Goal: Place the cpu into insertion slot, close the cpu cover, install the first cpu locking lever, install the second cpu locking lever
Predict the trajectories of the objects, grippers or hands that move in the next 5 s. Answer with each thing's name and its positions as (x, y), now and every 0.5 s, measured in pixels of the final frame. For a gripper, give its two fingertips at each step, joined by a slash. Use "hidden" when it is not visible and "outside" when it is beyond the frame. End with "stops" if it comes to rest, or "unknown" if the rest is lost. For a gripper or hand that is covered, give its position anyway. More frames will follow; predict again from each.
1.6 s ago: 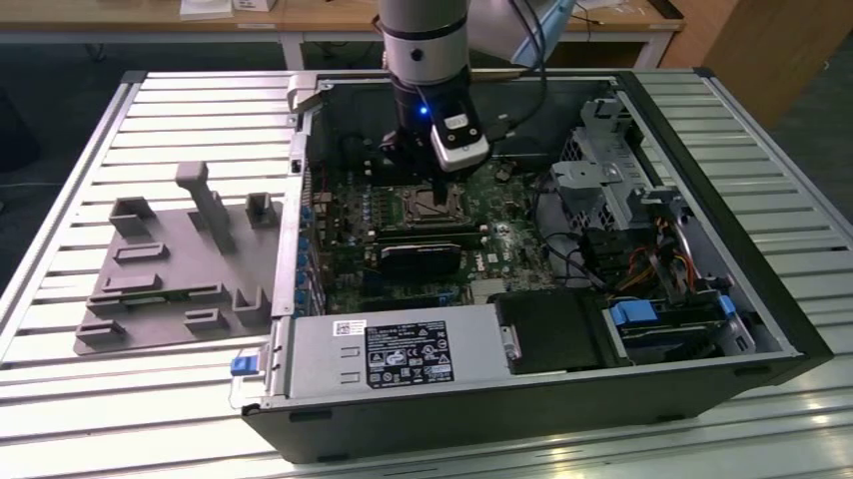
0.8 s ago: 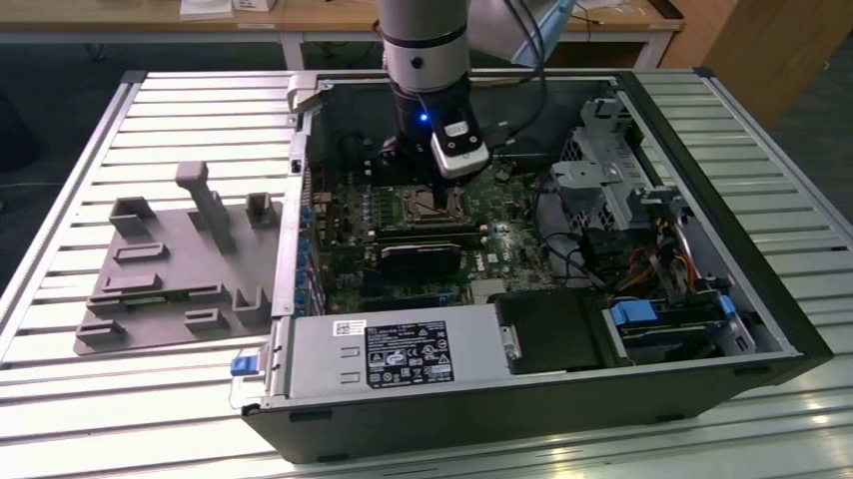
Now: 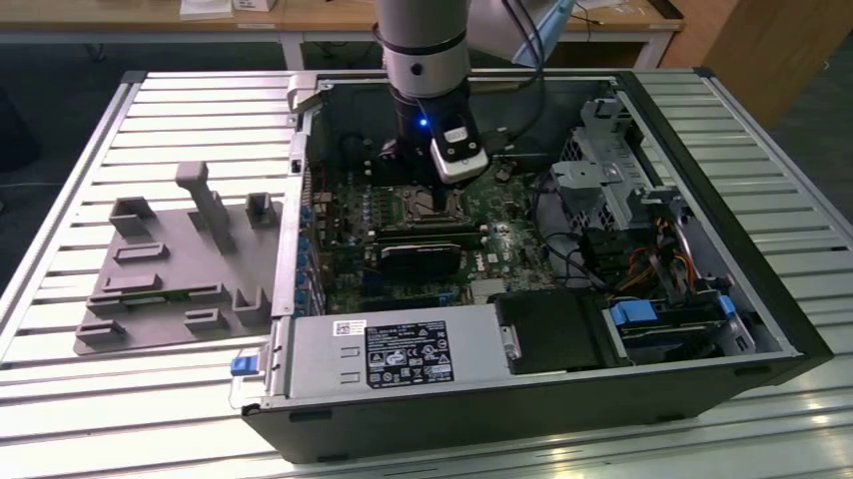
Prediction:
gripper: (441, 211)/(441, 211) (438, 213)/(438, 213) (433, 212)/(433, 212) (432, 213)/(432, 213) (431, 213)/(431, 213) (430, 213)/(430, 213) (429, 215)/(429, 215) (427, 218)/(427, 218) (424, 219)/(424, 219) stops

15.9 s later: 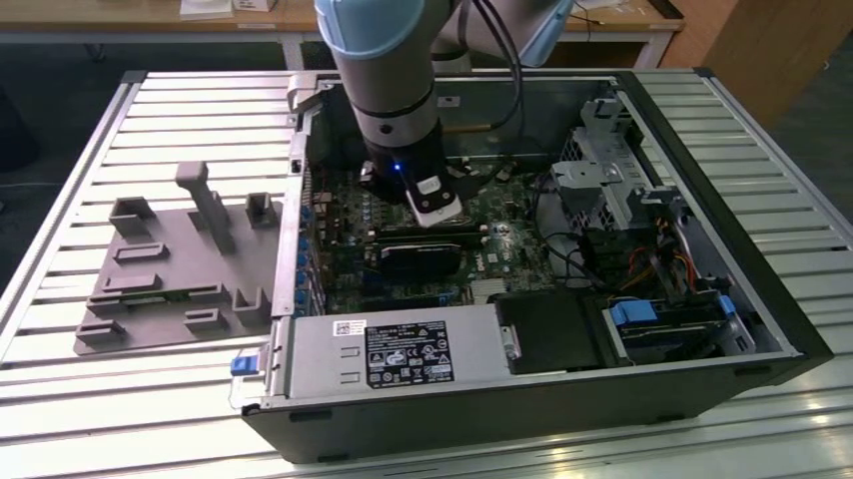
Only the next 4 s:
gripper: (423, 220)/(423, 220) (426, 218)/(426, 218) (431, 215)/(430, 215) (434, 211)/(434, 211) (435, 205)/(435, 205) (437, 206)/(437, 206) (436, 204)/(436, 204) stops

